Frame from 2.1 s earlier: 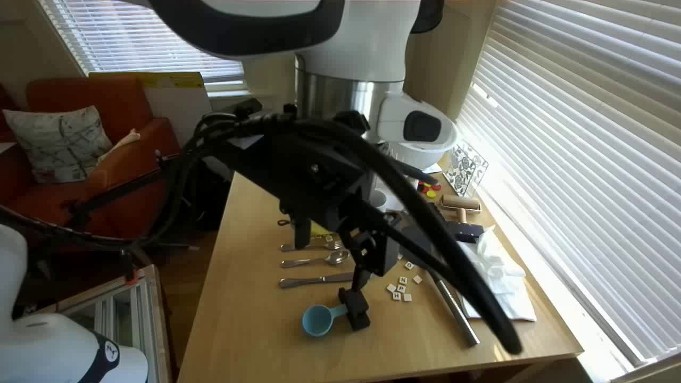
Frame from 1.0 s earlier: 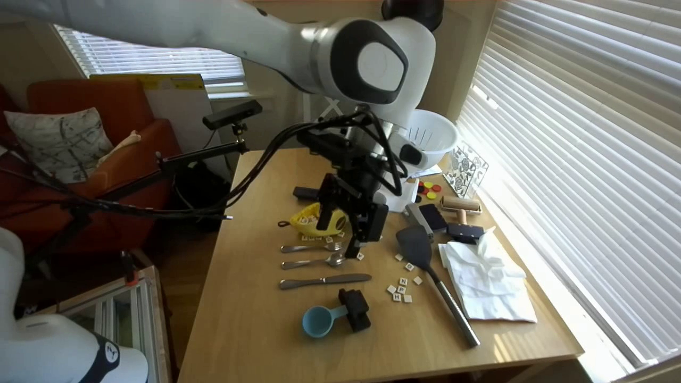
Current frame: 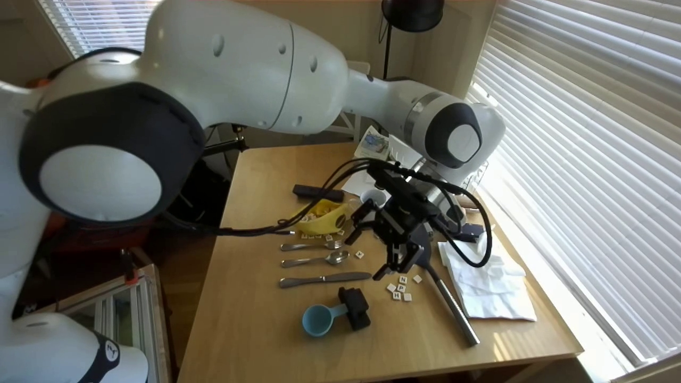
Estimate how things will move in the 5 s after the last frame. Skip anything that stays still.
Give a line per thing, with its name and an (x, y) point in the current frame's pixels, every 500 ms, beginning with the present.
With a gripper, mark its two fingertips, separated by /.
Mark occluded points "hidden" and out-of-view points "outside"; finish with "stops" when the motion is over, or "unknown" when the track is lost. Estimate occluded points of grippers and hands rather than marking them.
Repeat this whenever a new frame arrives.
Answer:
gripper: (375, 281)/(349, 249) (368, 301)/(345, 270) (370, 310)/(348, 281) (377, 311)/(356, 283) (380, 319)/(359, 291) (370, 325)/(350, 295) (364, 323)/(345, 294) (360, 323)/(341, 294) (360, 326)/(341, 298) (357, 328)/(338, 300) (353, 327)/(333, 300)

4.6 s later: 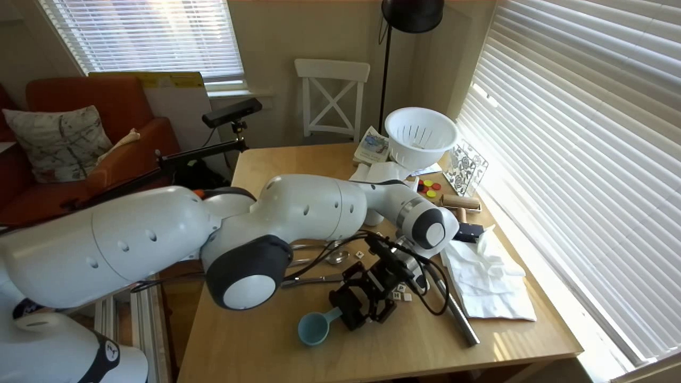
blue measuring scoop with black grip block: (331, 318) (328, 320) (325, 325) (323, 331) (327, 324) (333, 312) (361, 255) (387, 221) (401, 209) (406, 213) (415, 224)
gripper: (356, 327)/(337, 299) (354, 327)/(333, 301) (354, 325)/(333, 302) (346, 326)/(331, 310) (345, 326)/(329, 310) (356, 305)/(339, 291) (377, 246)/(361, 235) (403, 216)/(388, 204) (418, 210)/(404, 196) (419, 213)/(408, 198) (427, 230)/(422, 214)

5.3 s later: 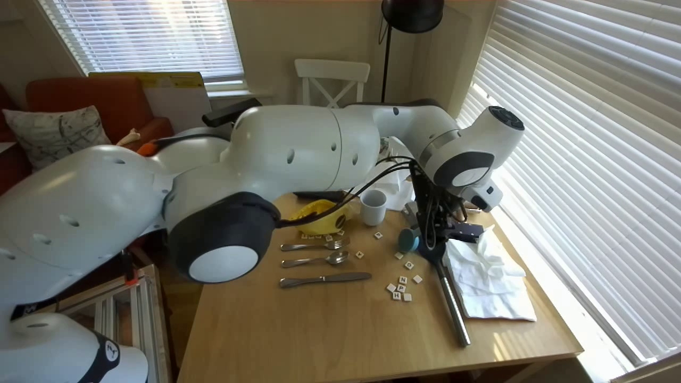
blue measuring scoop with black grip block: (420, 230) (410, 235) (397, 234) (384, 239) (370, 244) (361, 242) (351, 240) (324, 239) (294, 238) (285, 237) (278, 206)
metal spoon: (318, 261) (318, 261) (318, 261) (316, 261) (314, 262) (308, 264) (302, 266) stops
gripper: (429, 237)/(425, 220) (414, 243)/(411, 225) (400, 240)/(397, 222) (387, 244)/(384, 226) (374, 248)/(370, 230) (361, 249)/(354, 230) (356, 242)/(347, 225) (339, 237)/(331, 219) (295, 240)/(288, 222) (284, 238)/(278, 221) (277, 205)/(268, 192)

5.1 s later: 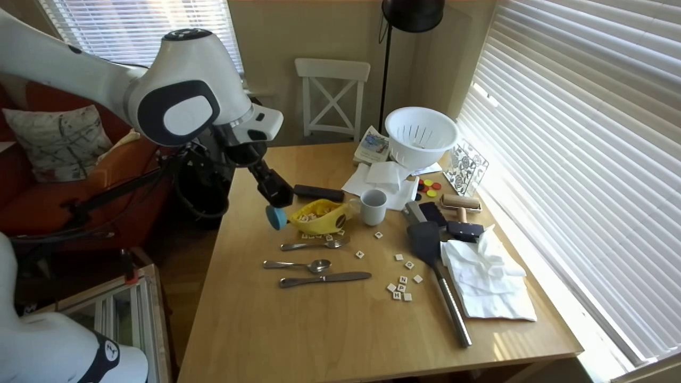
blue measuring scoop with black grip block: (277, 201) (296, 183) (311, 181) (318, 188) (325, 195) (326, 202) (322, 209) (320, 209) (317, 201) (317, 185) (321, 164)
gripper: (276, 199)/(267, 187) (297, 179)/(284, 171) (315, 178)/(302, 171) (327, 187)/(313, 180) (332, 195)/(318, 188) (330, 200)/(316, 192) (326, 205)/(314, 197) (325, 204)/(314, 197) (324, 198)/(313, 193) (322, 187)/(311, 183) (322, 155)/(313, 148)

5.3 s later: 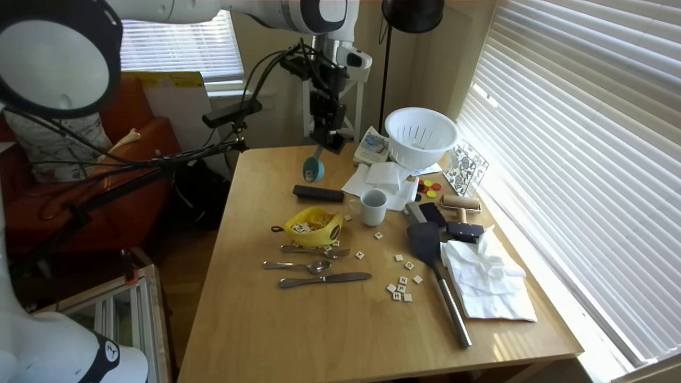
blue measuring scoop with black grip block: (323, 153) (322, 160) (323, 162) (335, 153) (347, 150) (354, 155) (361, 159) (371, 158) (385, 158) (391, 163) (393, 164)
gripper: (329, 143)/(320, 135) (330, 146)/(321, 139) (329, 150)/(320, 144) (342, 144)/(334, 138) (352, 136)/(344, 129) (359, 147)/(351, 140) (367, 152)/(359, 145) (378, 150)/(370, 142) (391, 150)/(383, 141) (396, 156)/(389, 147) (397, 157)/(390, 148)

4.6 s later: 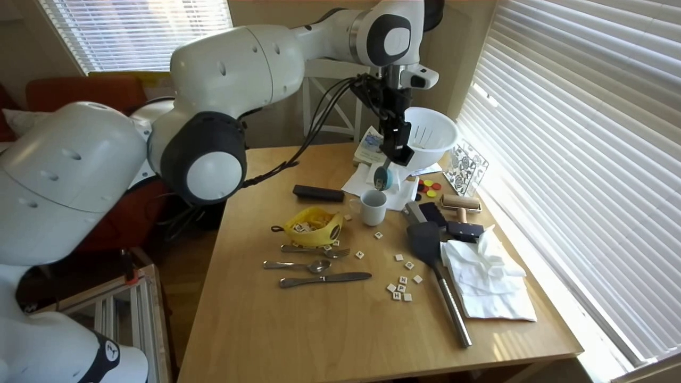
blue measuring scoop with black grip block: (392, 164) (394, 164) (401, 157) (403, 158) (399, 158) (395, 157) (390, 159) (385, 164) (373, 193) (366, 216) (361, 236)
gripper: (396, 157)/(389, 148) (398, 156)/(390, 147) (406, 150)/(398, 141) (409, 151)/(401, 141) (405, 150)/(397, 141) (401, 148)/(393, 139) (397, 148)/(389, 139) (392, 154)/(383, 145) (379, 179)/(372, 169) (373, 241)/(368, 228) (369, 241)/(364, 228)

